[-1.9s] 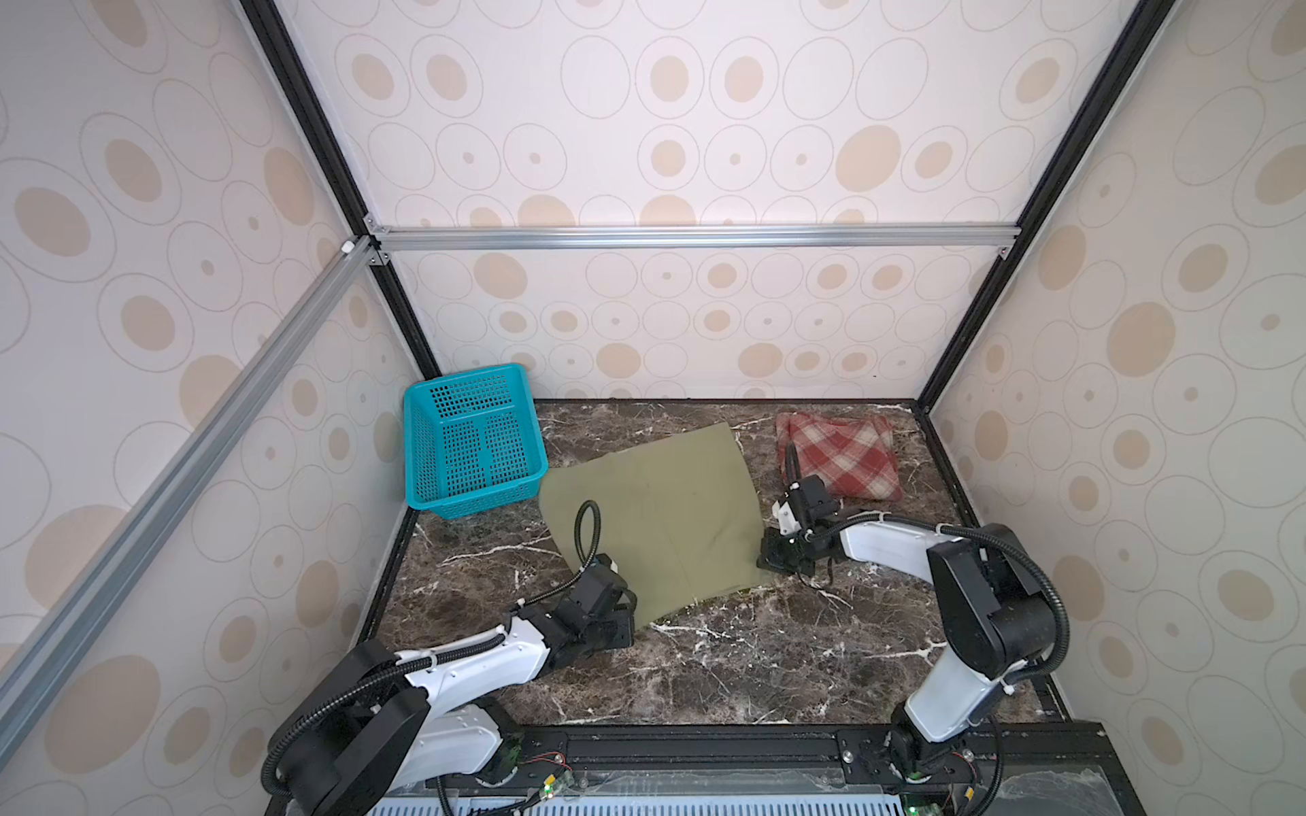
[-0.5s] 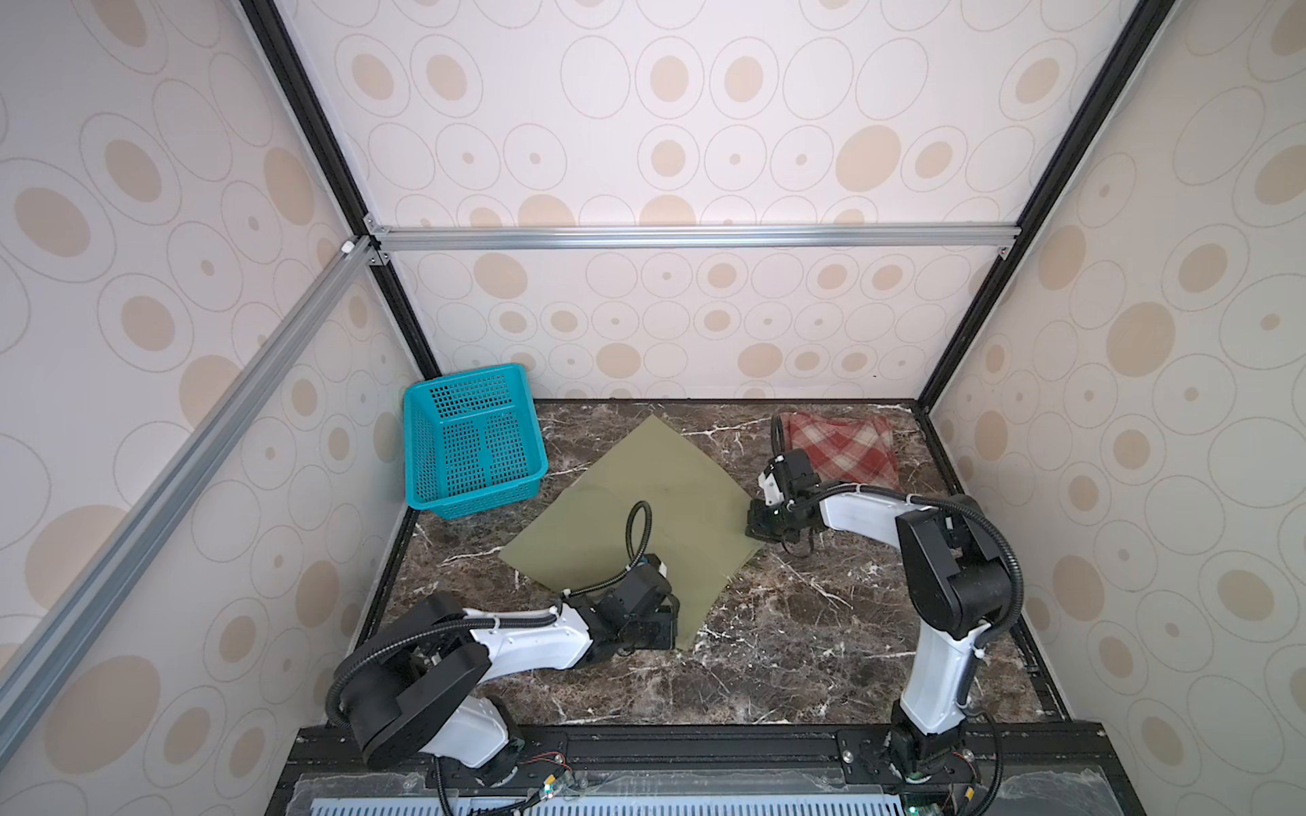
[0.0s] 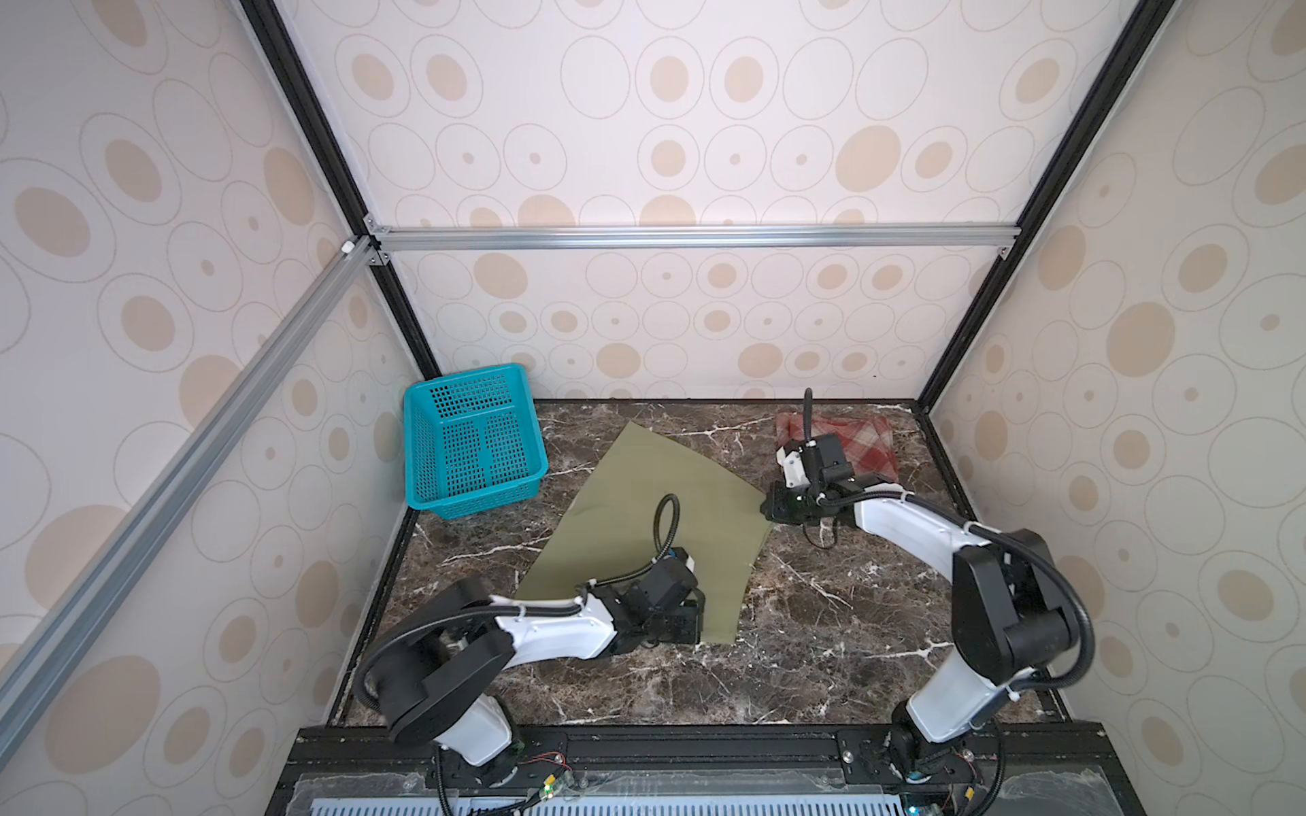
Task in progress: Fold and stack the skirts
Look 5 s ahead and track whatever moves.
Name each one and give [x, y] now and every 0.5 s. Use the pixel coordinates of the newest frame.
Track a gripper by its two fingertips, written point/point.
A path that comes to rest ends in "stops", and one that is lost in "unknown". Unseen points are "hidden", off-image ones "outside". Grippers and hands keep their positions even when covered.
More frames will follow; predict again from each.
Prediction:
robot's left gripper: [702, 620]/[702, 620] [550, 610]/[571, 592] [518, 627]/[530, 609] [511, 602]/[516, 595] [511, 605]/[520, 595] [514, 594]/[520, 588] [511, 598]/[524, 585] [516, 598]/[525, 588] [522, 588]/[522, 587] [516, 582]/[516, 582] [514, 570]/[514, 570]
robot's right gripper: [760, 509]/[762, 510] [743, 535]/[748, 535] [723, 516]/[726, 516] [719, 511]/[721, 511] [722, 506]/[723, 506] [723, 506]/[724, 506] [725, 505]/[725, 505] [726, 509]/[726, 509] [727, 509]/[727, 509] [727, 547]/[736, 546] [713, 628]/[726, 616]

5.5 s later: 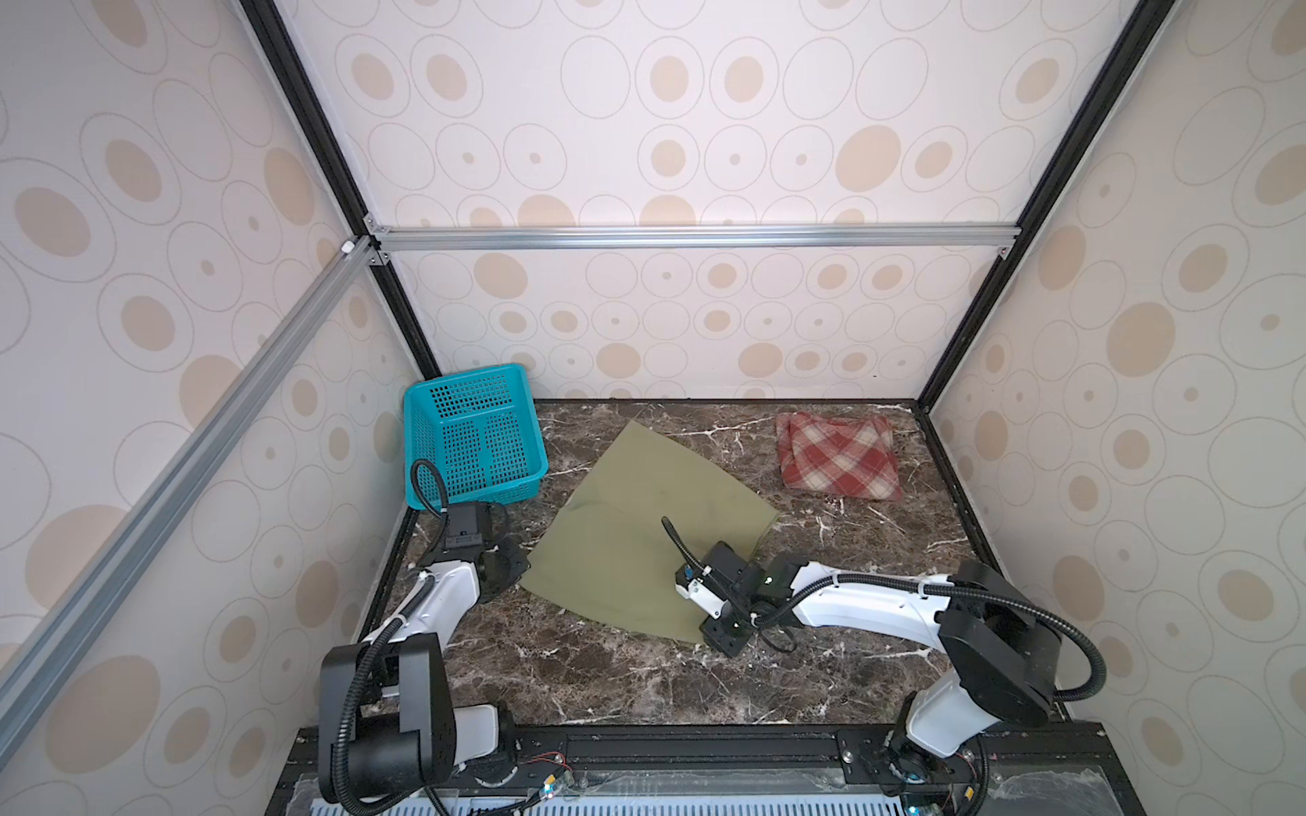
olive green skirt: [649, 541] [649, 541] [645, 539] [629, 554] [623, 560] [627, 556] [637, 553] stops
robot's left gripper: [514, 569]/[514, 569] [517, 569]/[517, 569] [501, 538]/[501, 538] [473, 515]/[473, 515] [516, 493]/[516, 493] [551, 456]/[551, 456] [585, 443]/[585, 443] [601, 448]/[601, 448] [598, 449]/[598, 449] [591, 447]/[591, 447] [584, 447]/[584, 447]
robot's right gripper: [708, 642]/[719, 627] [711, 636]/[711, 636] [700, 633]/[700, 633] [676, 658]/[676, 658] [672, 670]/[672, 670] [697, 624]/[697, 624] [712, 615]/[712, 615] [724, 612]/[724, 612] [725, 605]/[725, 605] [724, 599]/[724, 599] [725, 592]/[725, 592]

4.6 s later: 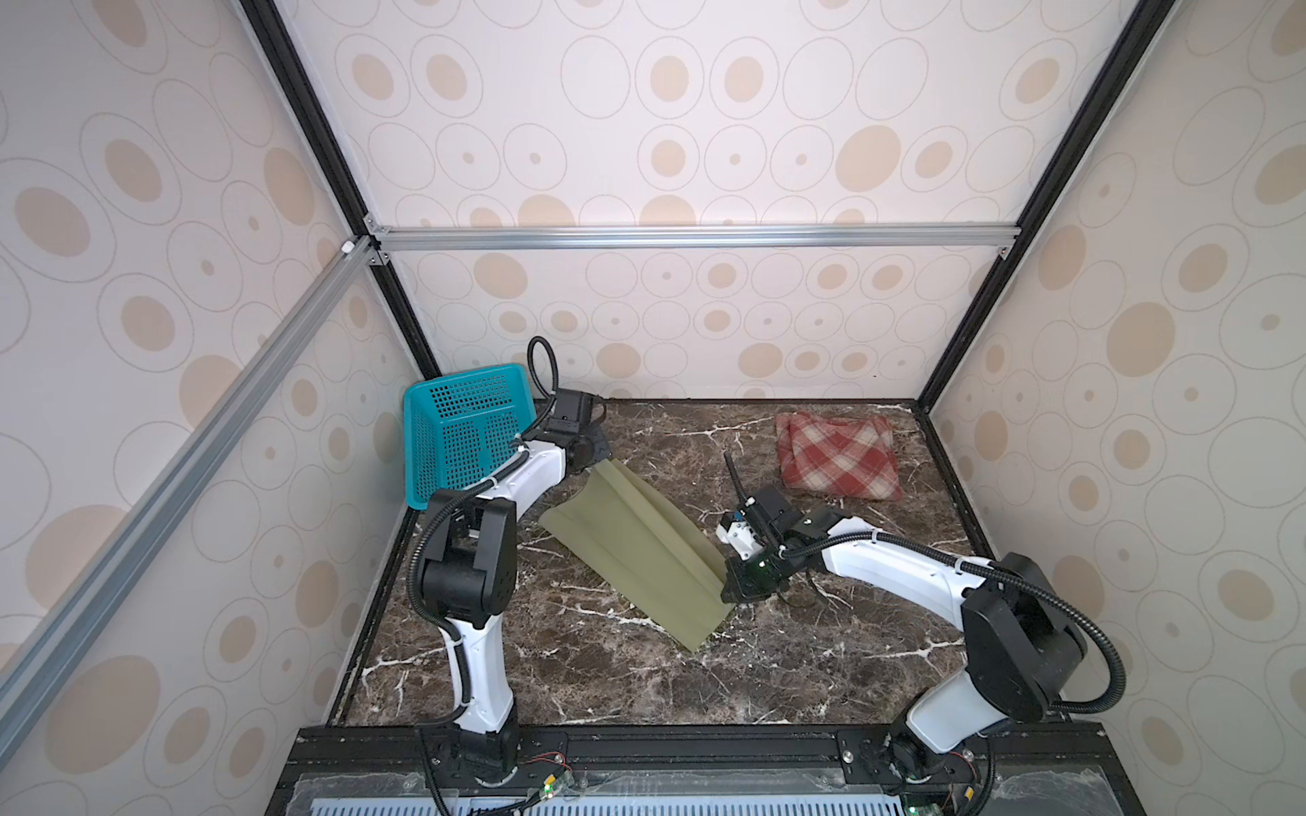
robot's left gripper: [590, 447]/[591, 447] [584, 444]/[584, 444] [587, 450]/[587, 450] [588, 452]/[588, 452] [575, 453]/[590, 444] [582, 505]/[588, 502] [587, 525]/[592, 523] [597, 546]/[604, 544] [586, 555]/[592, 553] [580, 577]/[585, 575] [584, 590]/[590, 587]
robot's right gripper: [725, 598]/[725, 598] [725, 590]/[725, 590] [724, 585]/[724, 585] [721, 583]/[727, 582] [726, 572]/[742, 569] [717, 569]/[717, 569] [731, 561]/[731, 561] [742, 530]/[742, 530] [727, 561]/[727, 561] [738, 585]/[738, 585] [747, 577]/[747, 577]

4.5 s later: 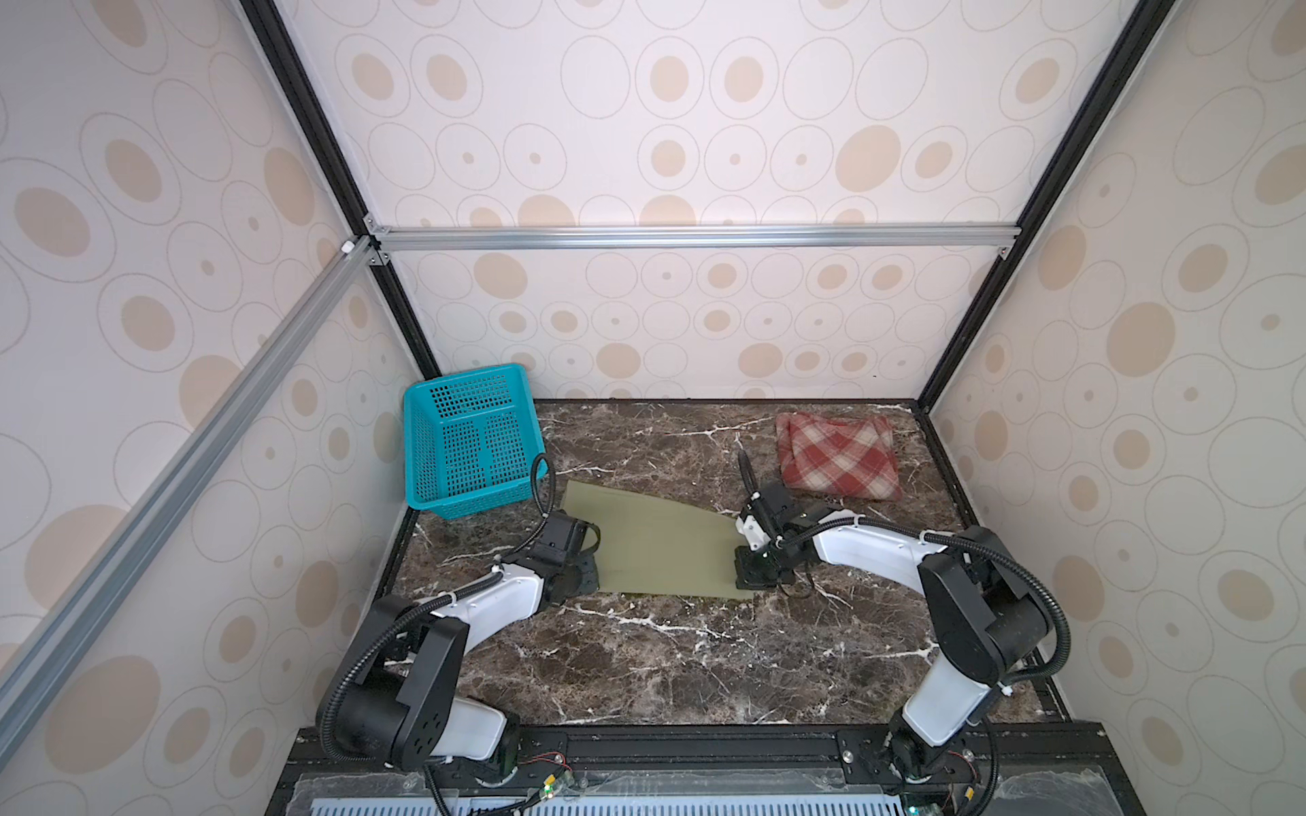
robot's left gripper: [580, 577]/[585, 575] [584, 590]/[590, 587] [570, 539]/[584, 534] [563, 518]/[571, 515] [568, 509]/[574, 506] [574, 499]/[579, 497] [651, 485]/[656, 484] [717, 533]/[721, 532] [724, 553]/[724, 553] stops
robot's right gripper: [738, 585]/[738, 585] [747, 577]/[747, 577] [752, 556]/[752, 556] [758, 542]/[758, 542] [754, 542]/[754, 542] [753, 555]/[753, 555] [761, 544]/[770, 546] [760, 544]/[774, 551] [758, 549]/[770, 556] [746, 547]/[756, 552] [742, 548]/[748, 551]

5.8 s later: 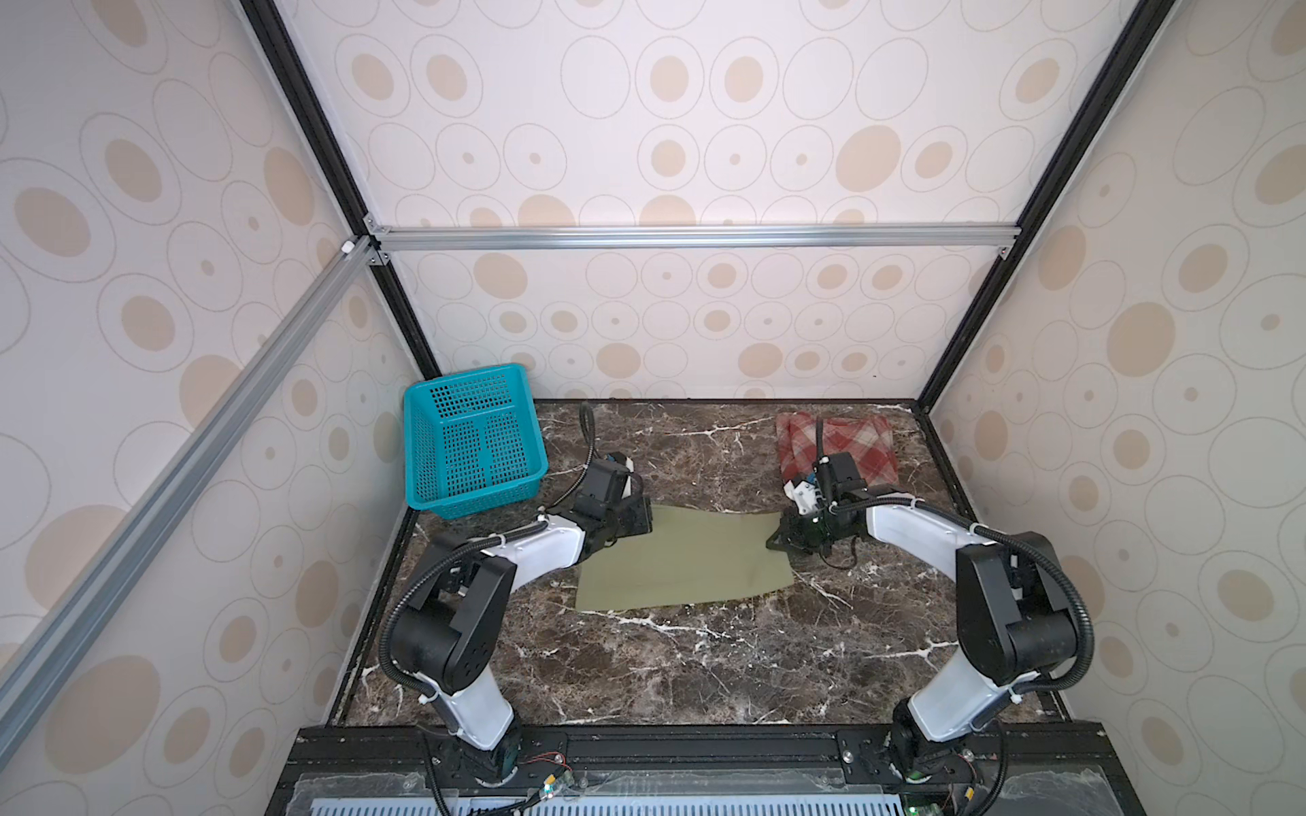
olive green skirt: [680, 557] [701, 559] [719, 562] [730, 562] stops
robot's left gripper: [654, 514]/[654, 514] [644, 563]/[644, 563] [676, 577]/[676, 577] [700, 579]/[700, 579] [737, 578]/[737, 578] [729, 583]/[729, 583] [710, 592]/[710, 592] [727, 602]/[727, 602] [740, 602]/[740, 602] [726, 599]/[726, 599] [717, 604]/[717, 604]
robot's right gripper: [769, 546]/[769, 546] [796, 542]/[797, 542] [791, 531]/[792, 531] [776, 531]/[776, 531] [765, 533]/[766, 533] [764, 529]/[764, 529] [768, 526]/[768, 526] [769, 521]/[769, 521] [747, 539]/[748, 539] [741, 547]/[742, 547] [739, 546]/[739, 546]

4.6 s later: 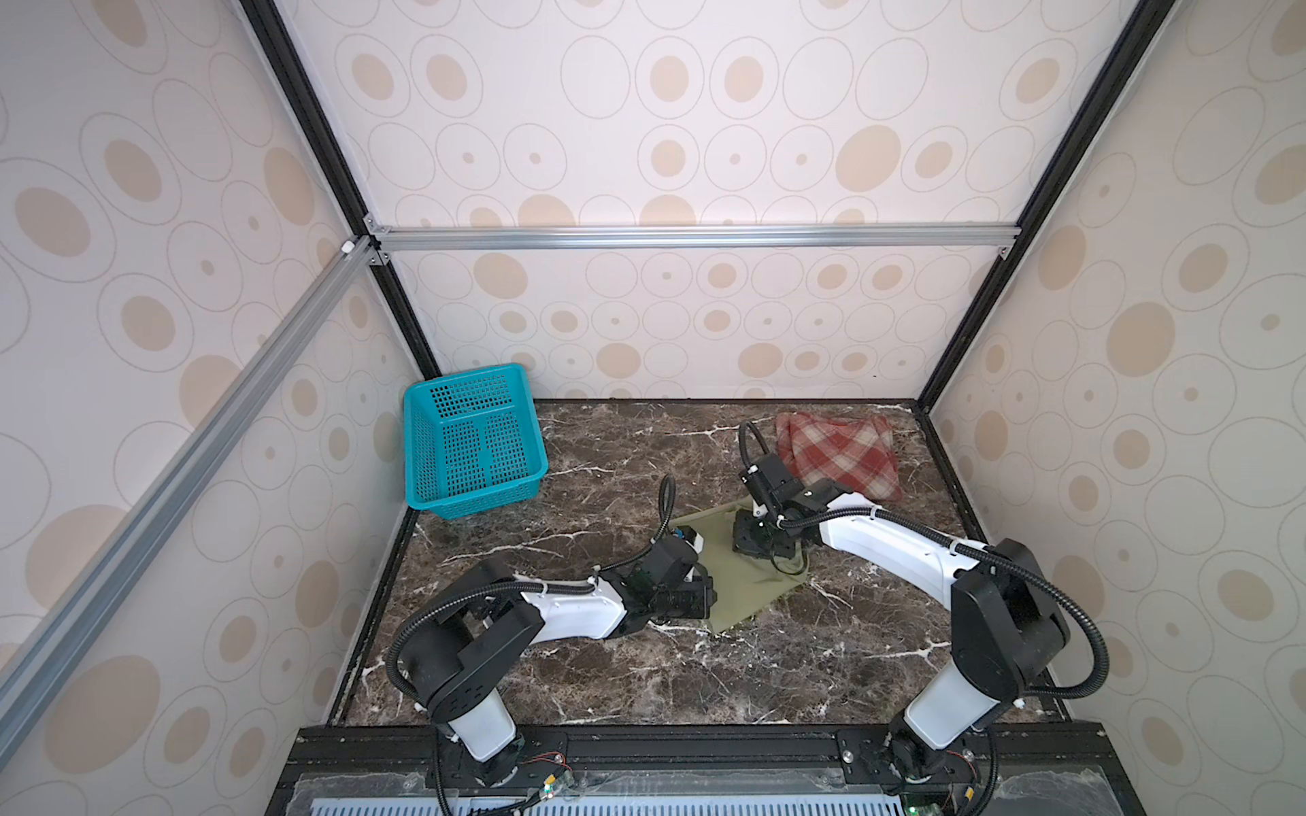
robot's left gripper: [719, 599]/[719, 599] [719, 604]/[719, 604] [723, 605]/[723, 605] [723, 605]/[723, 605] [706, 608]/[706, 608] [689, 596]/[689, 596] [673, 559]/[673, 559] [694, 541]/[694, 541] [696, 545]/[696, 545] [689, 541]/[689, 541] [695, 534]/[695, 534]
robot's right gripper: [741, 547]/[741, 547] [737, 545]/[737, 546] [721, 553]/[722, 553] [711, 558]/[711, 558] [694, 558]/[710, 562] [679, 538]/[699, 544] [707, 501]/[721, 505] [725, 542]/[729, 543] [716, 575]/[720, 575] [713, 615]/[715, 615] [723, 566]/[724, 566]

